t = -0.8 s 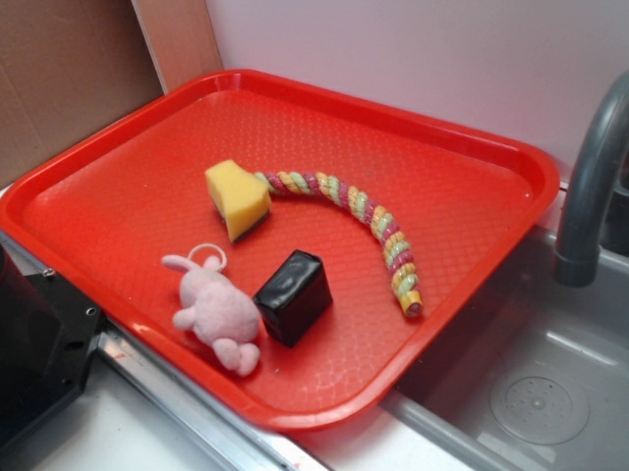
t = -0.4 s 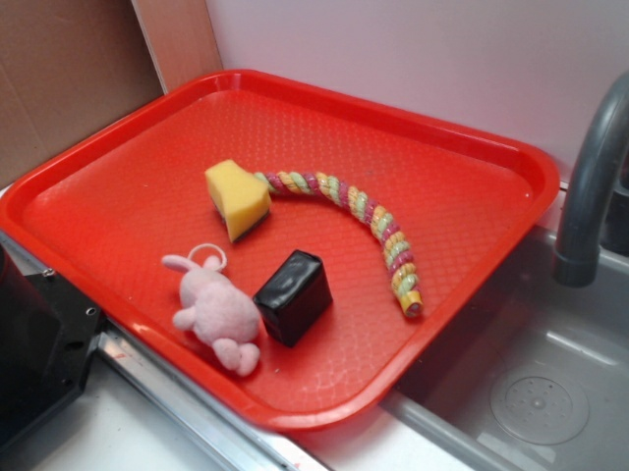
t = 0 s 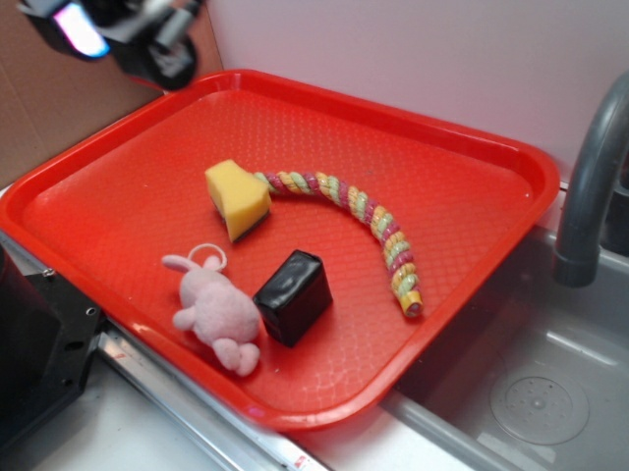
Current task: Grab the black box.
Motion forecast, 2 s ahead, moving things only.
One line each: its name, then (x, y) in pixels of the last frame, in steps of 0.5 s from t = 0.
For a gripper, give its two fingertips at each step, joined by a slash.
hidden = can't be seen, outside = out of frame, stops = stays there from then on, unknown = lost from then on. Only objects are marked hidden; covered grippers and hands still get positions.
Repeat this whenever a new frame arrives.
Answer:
black box: (293, 297) (293, 297) (293, 297) (288, 297) (228, 215)
pink plush bunny: (216, 311) (216, 311) (214, 312) (210, 317) (203, 313)
robot's right gripper: (124, 62)/(192, 80) (260, 189)/(335, 208) (264, 268)/(329, 299) (282, 314)/(330, 332) (268, 281)/(301, 302)

